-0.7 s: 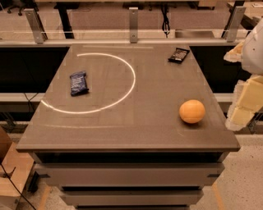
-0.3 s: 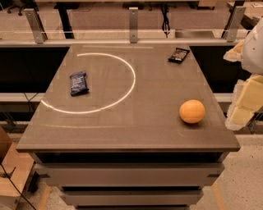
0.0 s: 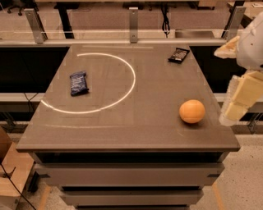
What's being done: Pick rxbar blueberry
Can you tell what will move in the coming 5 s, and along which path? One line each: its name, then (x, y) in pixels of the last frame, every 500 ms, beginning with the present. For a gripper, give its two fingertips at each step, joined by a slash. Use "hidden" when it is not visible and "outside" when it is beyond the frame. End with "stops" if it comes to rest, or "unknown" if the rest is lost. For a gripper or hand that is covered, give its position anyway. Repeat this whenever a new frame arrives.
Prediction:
robot gripper: (225, 122)/(215, 54) (188, 112)/(176, 51) (172, 108)/(161, 51) (160, 105)/(152, 50) (134, 96)/(133, 46) (119, 89)/(120, 44) (111, 88)/(112, 46) (104, 87)/(104, 47) (93, 88)/(94, 49) (83, 89)/(84, 51) (77, 92)/(77, 55)

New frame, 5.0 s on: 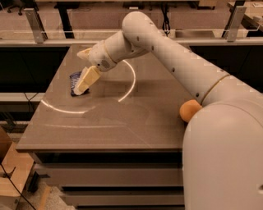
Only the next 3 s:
blue rxbar blueberry bar: (79, 84) (79, 84) (79, 85) (79, 86) (82, 80) (86, 69) (90, 59)
robot gripper: (77, 92)/(77, 55) (74, 96)/(75, 60) (74, 97)/(74, 67) (74, 96)/(74, 74) (76, 89)/(76, 69) (80, 78)/(80, 58) (83, 66)/(83, 47)

